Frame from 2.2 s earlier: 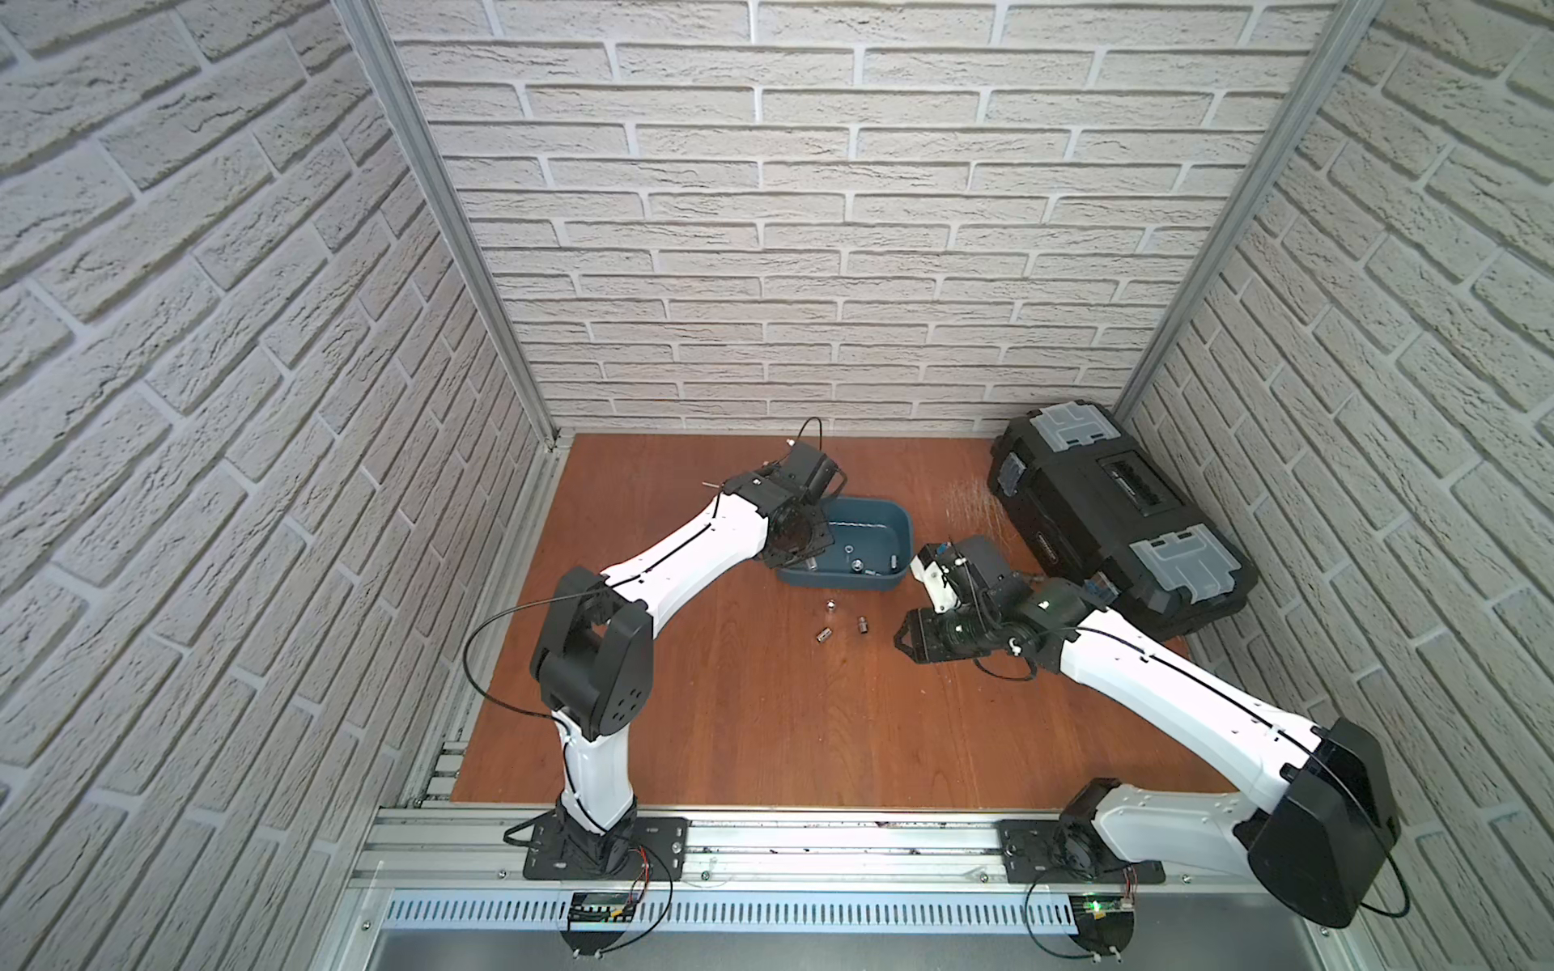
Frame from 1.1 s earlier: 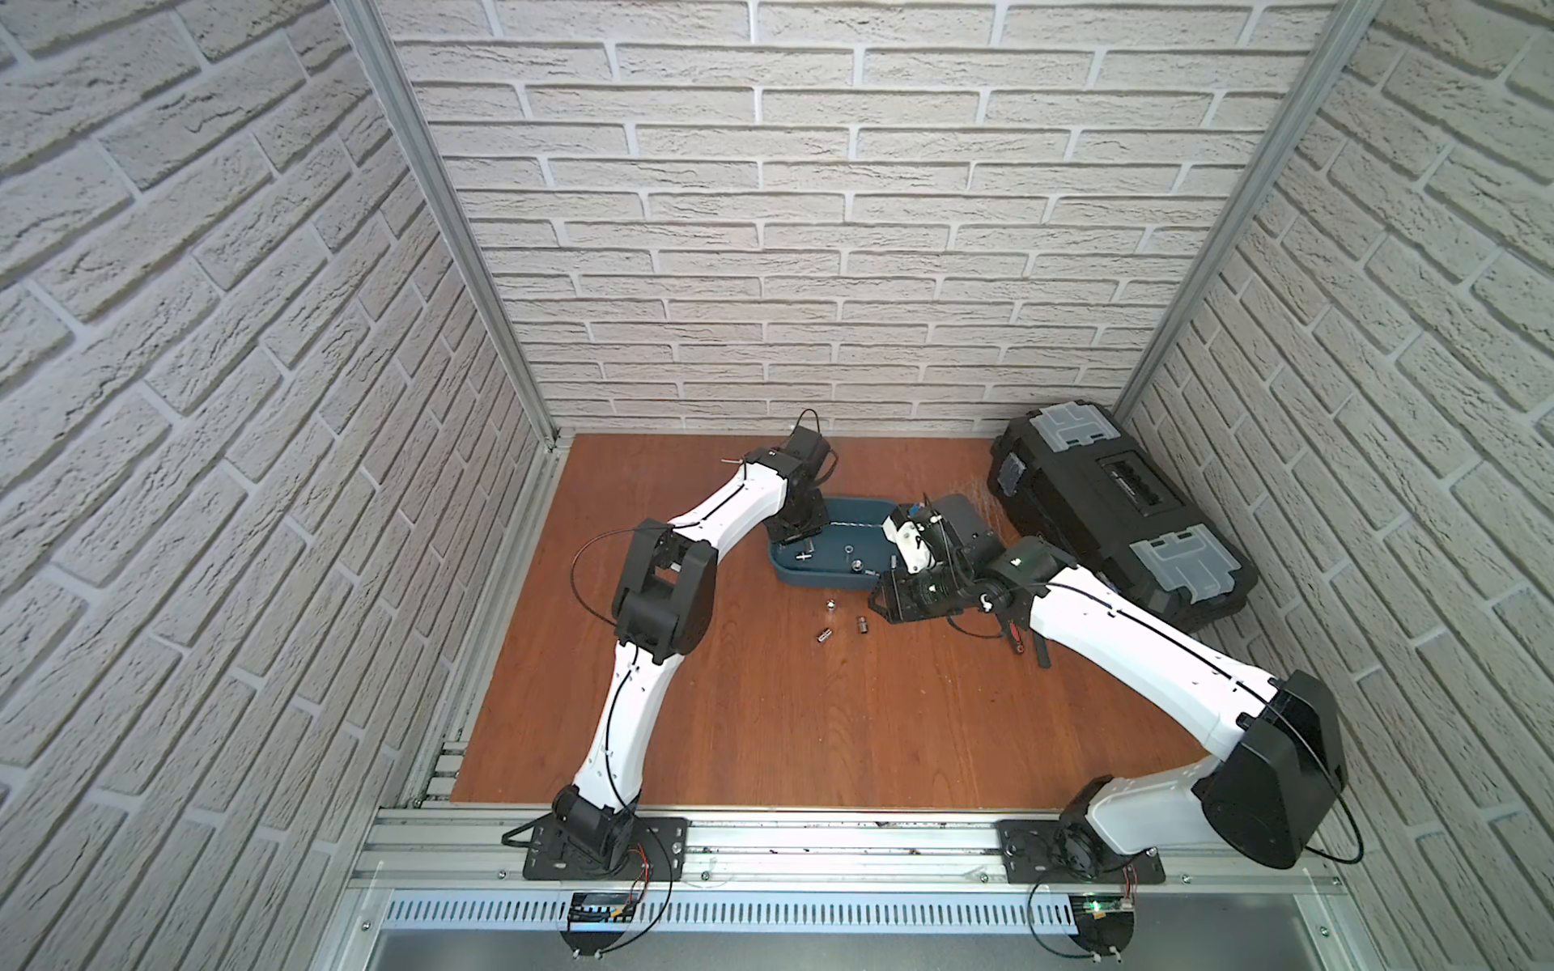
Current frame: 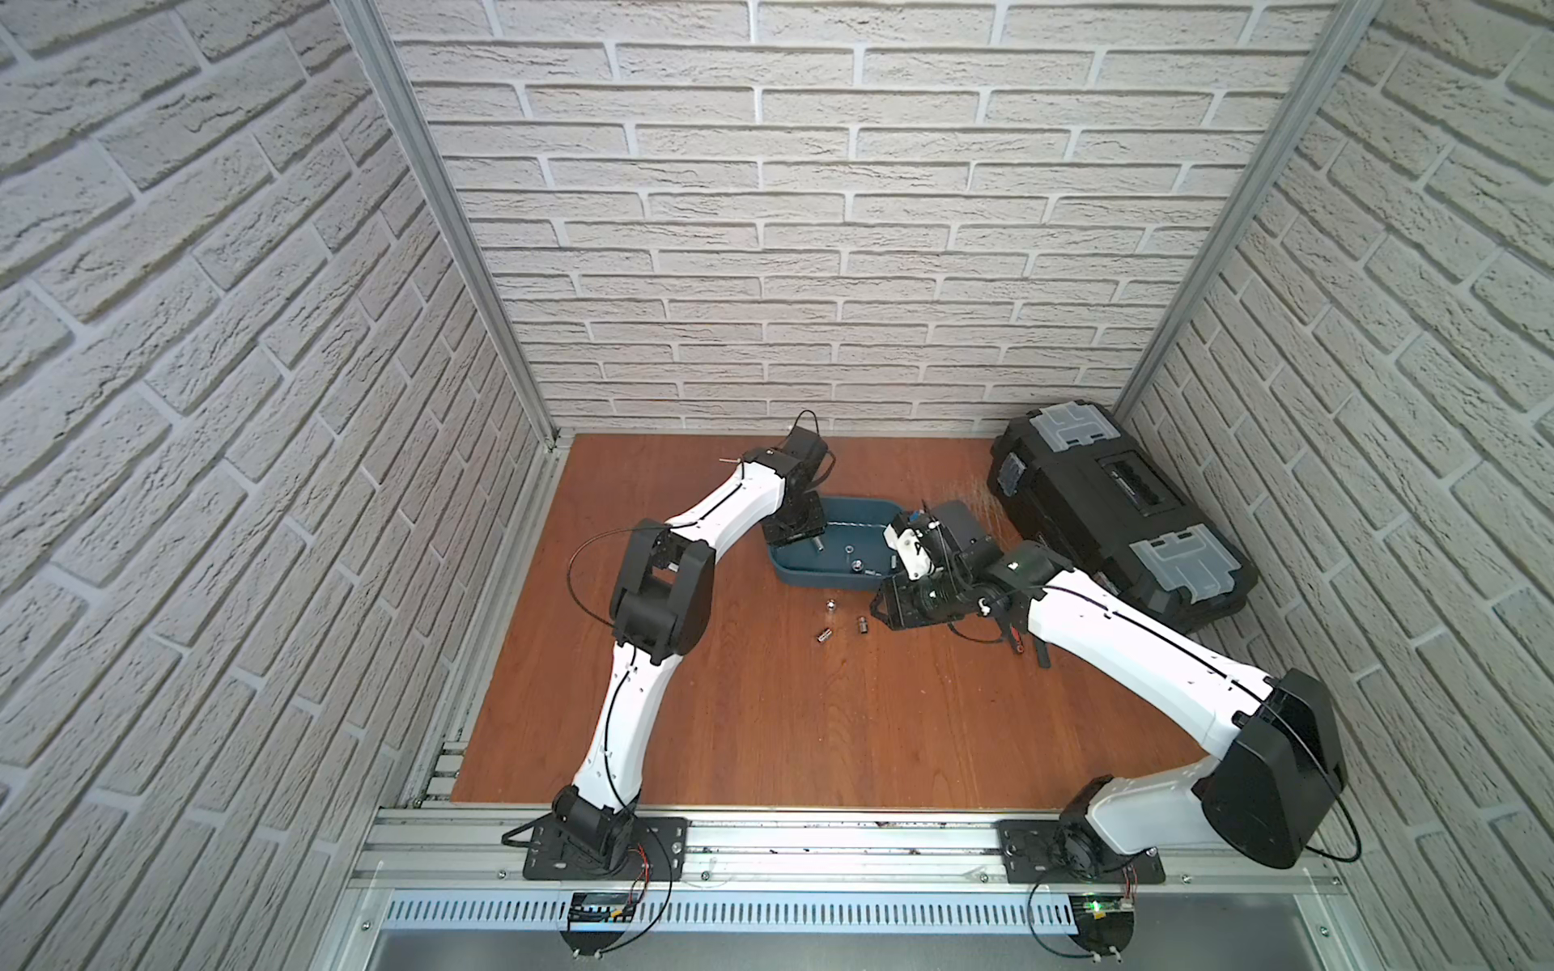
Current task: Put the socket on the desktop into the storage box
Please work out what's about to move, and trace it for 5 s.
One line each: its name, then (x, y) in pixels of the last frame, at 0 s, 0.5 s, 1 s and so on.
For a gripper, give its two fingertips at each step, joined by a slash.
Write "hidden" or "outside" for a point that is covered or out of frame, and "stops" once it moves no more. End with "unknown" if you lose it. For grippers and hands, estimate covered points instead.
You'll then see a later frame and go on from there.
robot's left gripper: (794, 541)/(815, 534) (793, 551)/(819, 544) (773, 618)/(800, 610) (770, 640)/(796, 631) (771, 642)/(798, 632) (770, 646)/(796, 636) (767, 647)/(794, 637) (767, 647)/(793, 637) (775, 631)/(802, 620) (789, 605)/(818, 594) (791, 599)/(819, 587)
robot's right gripper: (872, 610)/(896, 607) (880, 620)/(905, 616) (878, 630)/(904, 626) (868, 631)/(894, 627) (856, 627)/(880, 623) (854, 630)/(872, 627) (853, 633)/(868, 630) (856, 632)/(866, 630) (862, 605)/(871, 604) (873, 548)/(883, 548) (875, 543)/(883, 544)

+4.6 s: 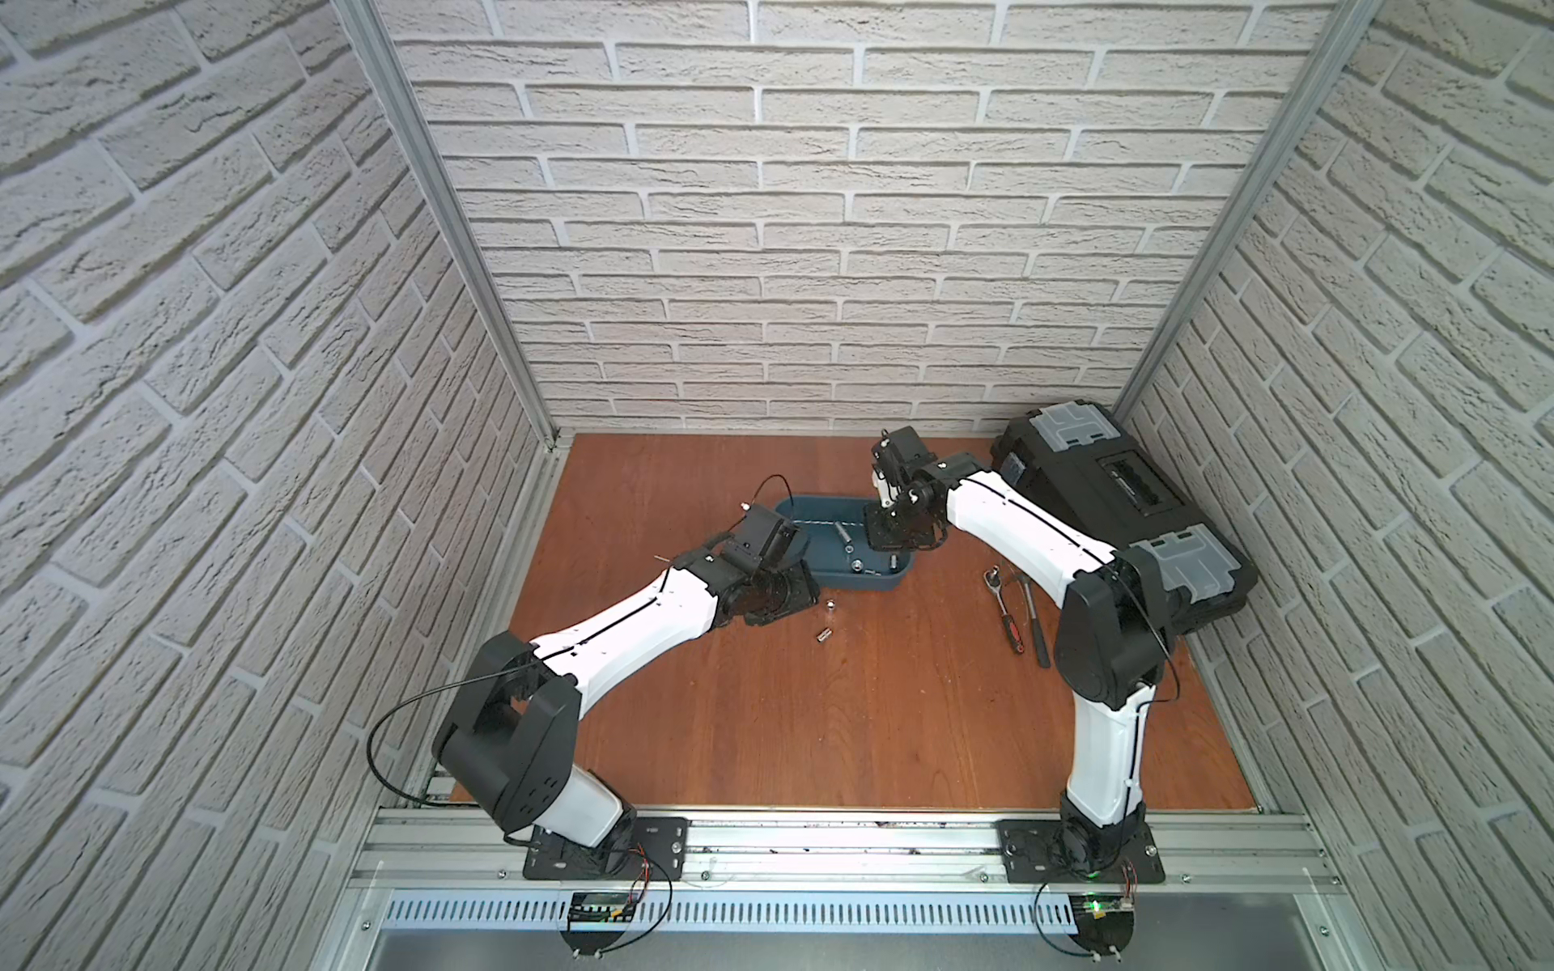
robot's left gripper: (790, 603)/(818, 592) (791, 599)/(819, 587) (788, 605)/(816, 593) (787, 607)/(815, 595) (786, 611)/(815, 602) (792, 610)/(822, 605) (808, 615)/(838, 616) (808, 628)/(835, 633) (815, 635)/(838, 642) stops
robot's right gripper: (874, 544)/(883, 544) (874, 542)/(883, 542) (872, 539)/(881, 540) (871, 537)/(887, 538) (880, 538)/(898, 539) (904, 584)/(922, 584) (917, 653)/(934, 651) (922, 666)/(939, 663) stops

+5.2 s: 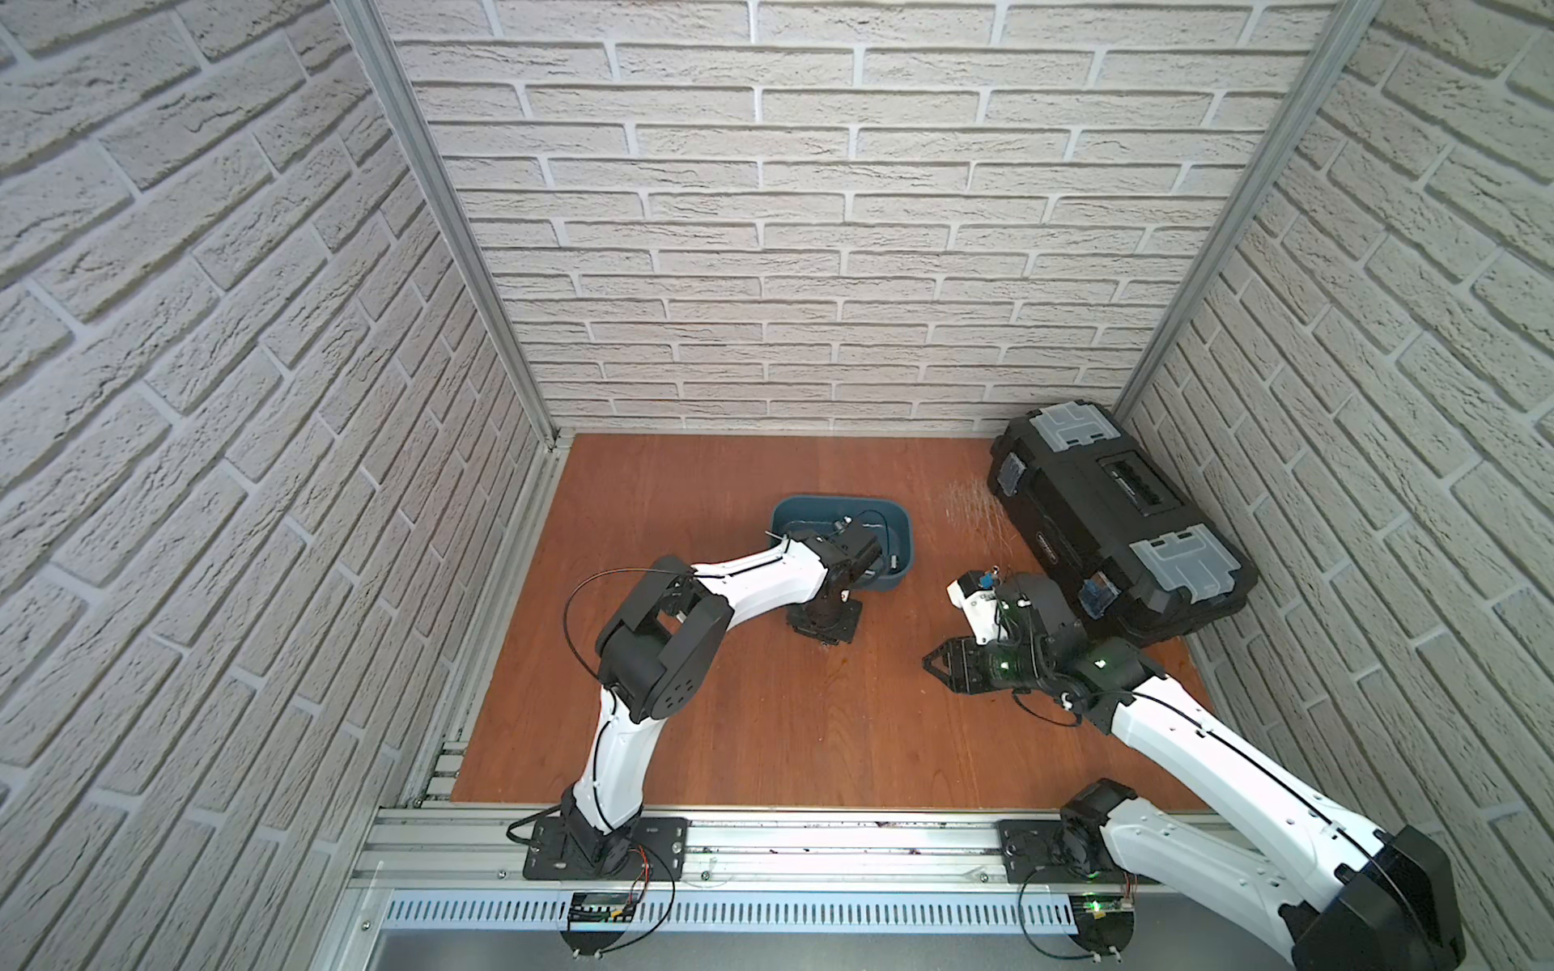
robot's left gripper: (826, 638)/(835, 640) (826, 611)/(835, 612) (801, 538)/(809, 537) (803, 540)/(810, 539) (797, 551)/(808, 550) (794, 548)/(812, 546) (797, 541)/(822, 538) (767, 586)/(795, 582) (742, 621)/(771, 615) (732, 645)/(763, 636) (728, 650)/(760, 640)
robot's right gripper: (923, 664)/(941, 662) (907, 641)/(925, 639) (882, 606)/(899, 604) (873, 600)/(891, 598) (874, 600)/(892, 598) (874, 600)/(893, 598) (874, 612)/(896, 609) (851, 610)/(875, 604) (836, 612)/(860, 606) (826, 608)/(853, 603) (820, 610)/(845, 607)

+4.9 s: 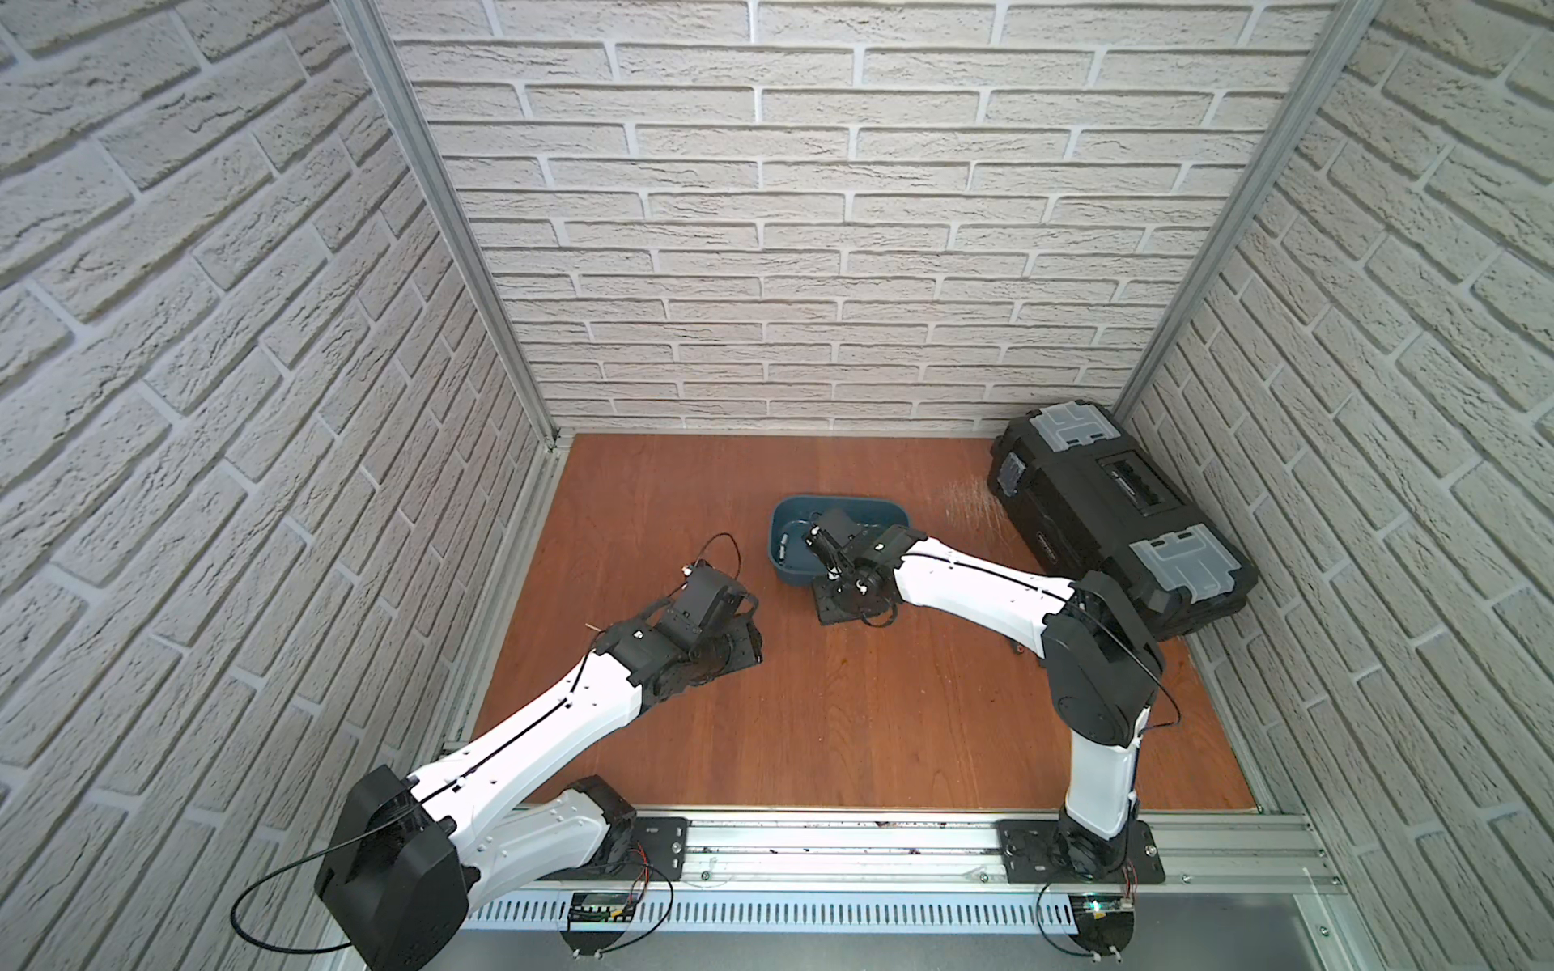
robot's left gripper: (729, 650)/(760, 640) (732, 649)/(763, 639) (732, 649)/(763, 639) (732, 651)/(763, 641) (732, 651)/(763, 641) (732, 651)/(763, 641) (745, 635)/(776, 625) (774, 597)/(807, 587) (775, 593)/(809, 583) (765, 599)/(799, 588) (765, 599)/(798, 588)
robot's right gripper: (820, 610)/(846, 606) (820, 606)/(843, 604) (824, 611)/(844, 609) (822, 604)/(838, 603) (825, 606)/(835, 605) (829, 614)/(839, 613) (831, 595)/(842, 594) (857, 547)/(867, 548) (862, 532)/(871, 533) (869, 525)/(881, 527) (867, 526)/(887, 528)

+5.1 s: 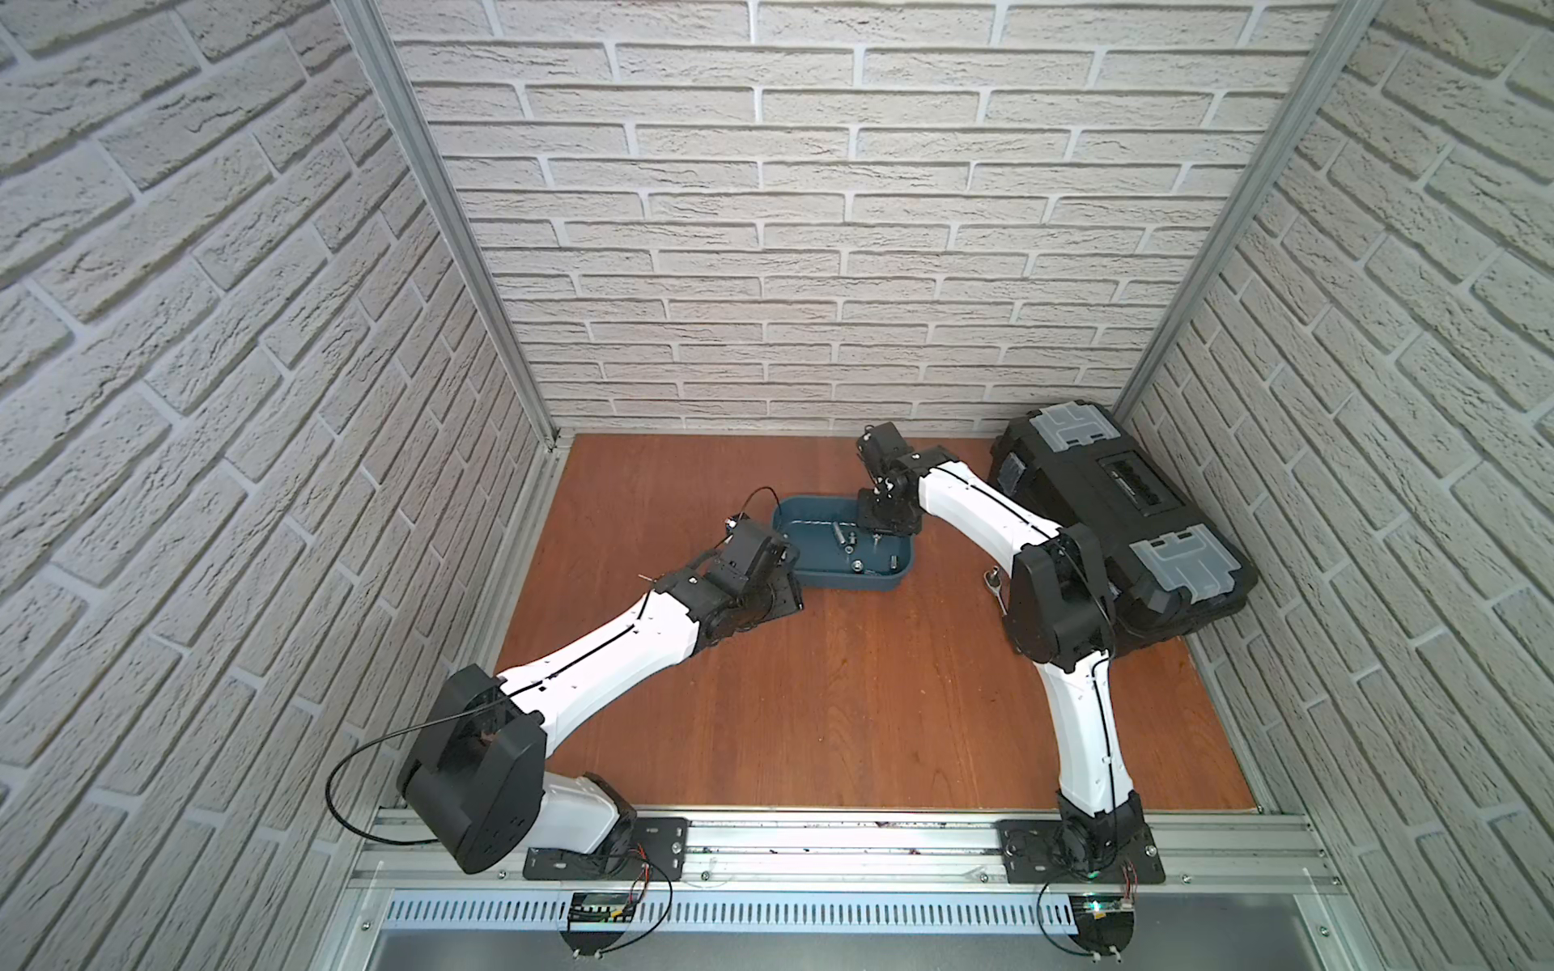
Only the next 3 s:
robot's left gripper: (765, 599)/(798, 588) (738, 600)/(792, 582) (696, 570)/(755, 558) (613, 551)/(675, 548) (549, 587)/(610, 574) (565, 579)/(624, 569) (578, 574)/(636, 570)
robot's right gripper: (868, 526)/(888, 528) (874, 529)/(905, 531) (898, 532)/(955, 536) (974, 544)/(1037, 547) (1002, 565)/(1065, 569) (1006, 565)/(1066, 570) (984, 562)/(1040, 559)

